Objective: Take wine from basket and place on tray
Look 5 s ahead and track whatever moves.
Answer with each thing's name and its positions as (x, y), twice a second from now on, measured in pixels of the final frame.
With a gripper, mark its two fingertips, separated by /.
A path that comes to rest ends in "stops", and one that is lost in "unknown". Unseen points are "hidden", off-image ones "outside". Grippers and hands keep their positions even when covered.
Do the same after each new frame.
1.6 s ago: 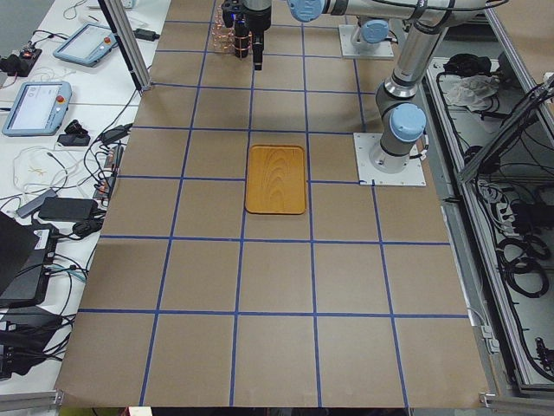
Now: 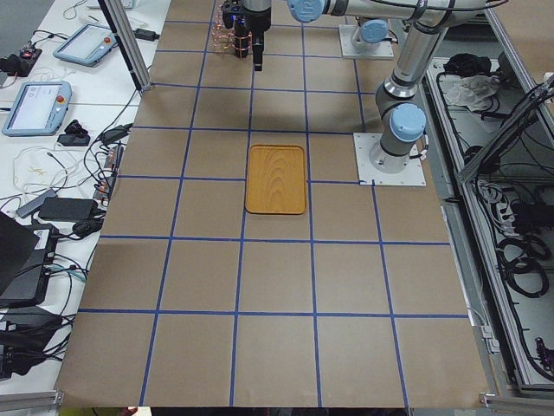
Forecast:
robot's right gripper: outside outside outside outside outside outside outside outside outside outside (272, 26)/(275, 22)

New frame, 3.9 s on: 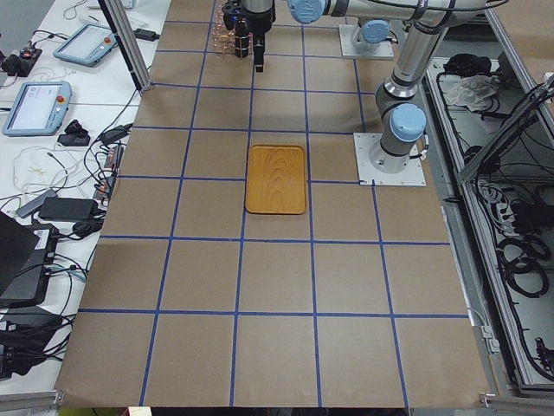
dark wine bottle: hidden hidden hidden (268, 65) (270, 72) (271, 79) (272, 83) stops
robot's right gripper: outside outside (273, 24)/(276, 20) (267, 41)/(270, 37) (271, 53)/(274, 48) (274, 57)/(277, 52) (271, 56)/(277, 45) (253, 20)/(261, 7) outside outside outside

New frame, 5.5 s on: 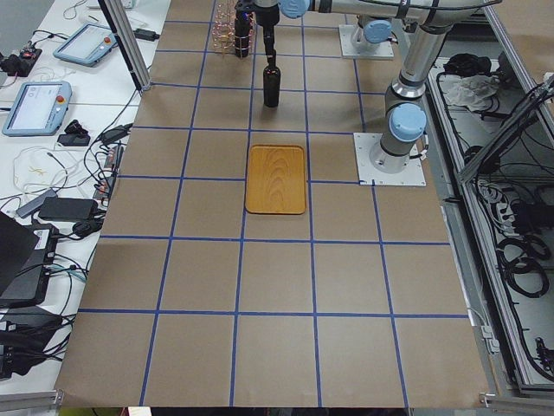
dark wine bottle: (272, 83) (272, 83) (272, 83) (272, 83) (272, 83) (273, 84) (275, 85) (277, 85) (278, 101) (278, 124) (278, 145)
robot's left gripper: (271, 62)/(271, 46) (273, 59)/(272, 43) (270, 61)/(269, 46) (272, 66)/(271, 52) (274, 68)/(273, 56) (275, 67)/(274, 60) (275, 63)/(274, 58) (279, 64)/(279, 59) (283, 77)/(283, 71) (286, 105)/(287, 98) (282, 134)/(282, 127)

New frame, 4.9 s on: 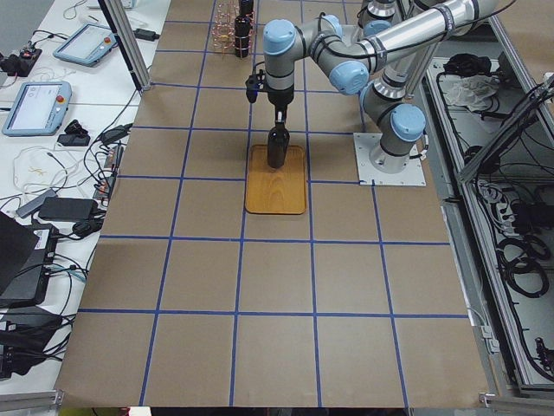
dark wine bottle: (278, 144) (278, 154) (278, 159) stops
robot's left gripper: (282, 131)/(282, 124) (282, 145)/(282, 138) (284, 148)/(284, 140) (284, 149)/(284, 137) (276, 145)/(277, 125) (269, 124)/(268, 103) (262, 91)/(260, 71) (266, 82)/(264, 64) (275, 79)/(272, 61) (268, 77)/(266, 59) (251, 70)/(250, 52)

